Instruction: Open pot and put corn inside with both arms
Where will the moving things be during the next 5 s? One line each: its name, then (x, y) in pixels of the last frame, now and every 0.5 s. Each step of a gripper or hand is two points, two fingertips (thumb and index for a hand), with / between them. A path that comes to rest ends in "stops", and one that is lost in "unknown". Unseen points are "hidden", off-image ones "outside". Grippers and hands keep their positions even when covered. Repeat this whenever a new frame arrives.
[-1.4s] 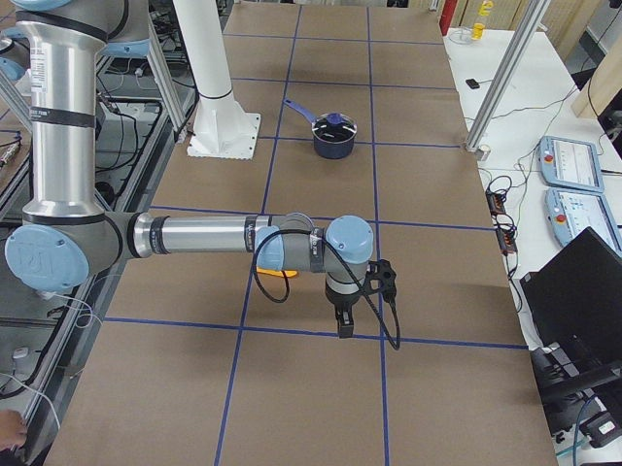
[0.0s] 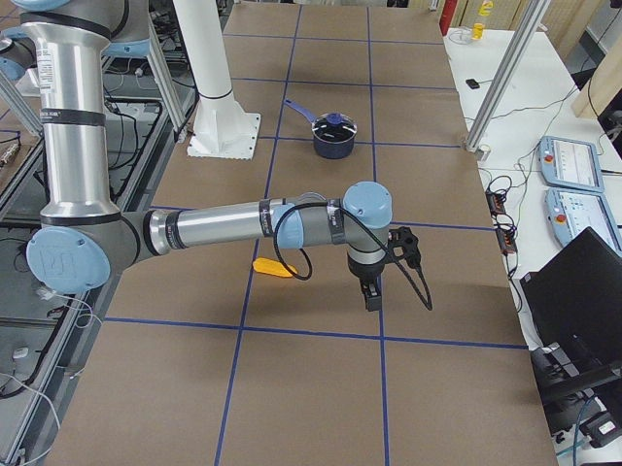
human hand: outside outside outside (36, 426)/(43, 435) (92, 339)/(93, 352) outside outside outside (160, 173)/(159, 184) (153, 161)/(151, 171) (147, 149)/(143, 158)
robot's left gripper: outside/(354, 1) outside (374, 13)/(367, 19) (370, 45)/(367, 53) (344, 83)/(343, 93) (332, 110)/(332, 124) (328, 115)/(328, 129) (329, 116)/(329, 129) (331, 116)/(331, 129) (333, 117)/(333, 131) (333, 120)/(333, 130)
robot's right gripper: (361, 274)/(370, 306) (367, 266)/(378, 298) (370, 254)/(379, 286) (370, 250)/(376, 281) stops

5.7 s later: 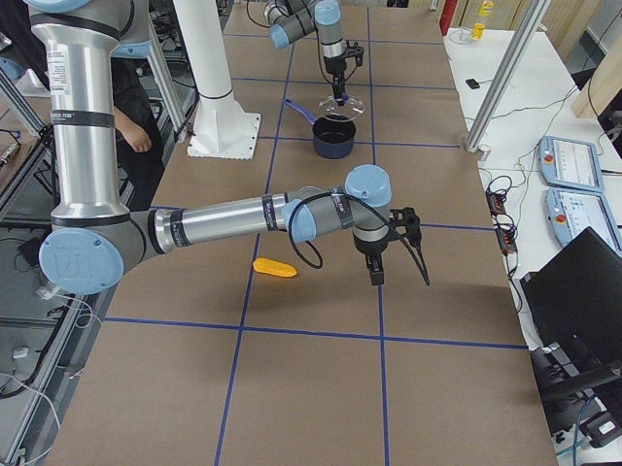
glass lid with blue knob: (342, 107) (348, 82) (345, 59) (334, 45) (332, 47) (331, 49) stops
robot's left gripper: (340, 103)/(338, 111) (351, 70)/(346, 78) (352, 43)/(344, 49) (338, 42)/(330, 47) (332, 46)/(325, 50) (333, 47)/(325, 51) (339, 37)/(330, 42) (351, 7)/(345, 14) outside stops
robot's right gripper: (370, 250)/(376, 280) (369, 250)/(376, 280) (369, 250)/(375, 281) (369, 250)/(375, 280) (369, 250)/(375, 281) (368, 250)/(375, 280) (368, 247)/(374, 278) (365, 229)/(369, 258) (340, 217)/(341, 244) (305, 238)/(301, 264) (292, 253)/(288, 278)

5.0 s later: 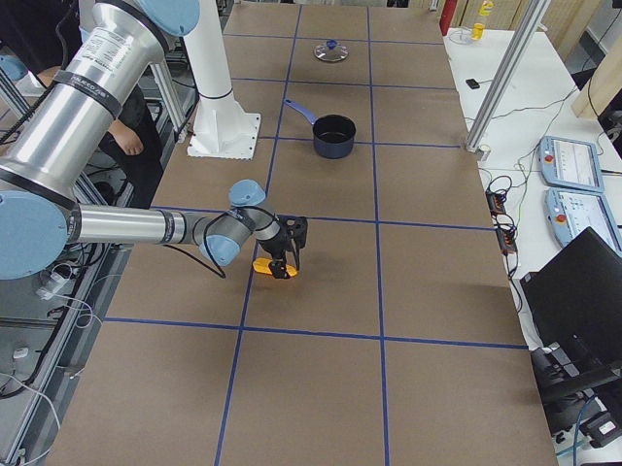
yellow corn cob: (275, 268) (278, 264) (281, 259) (285, 254) (322, 214) (346, 162) (348, 138) (341, 138) (333, 137) stops
robot's right gripper: (292, 253)/(288, 278) (288, 256)/(284, 280) (284, 263)/(282, 275) (295, 252)/(293, 262) (328, 218)/(328, 228) (359, 157)/(358, 166) (355, 124)/(353, 131) (351, 117)/(347, 131) (381, 121)/(377, 139) (415, 166)/(421, 186) (399, 242)/(411, 268)

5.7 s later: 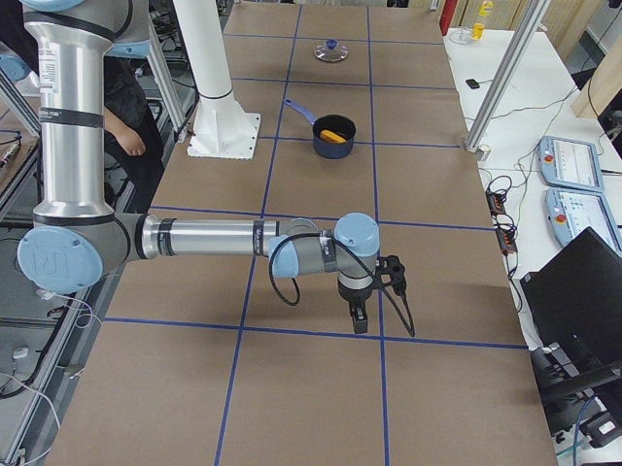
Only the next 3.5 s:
human hand: (145, 148)/(140, 155) (144, 148)/(139, 155) (144, 148)/(139, 155) (144, 148)/(139, 155) (143, 149)/(138, 156) (137, 154)/(132, 162) (131, 145)/(129, 154) (126, 139)/(126, 149)

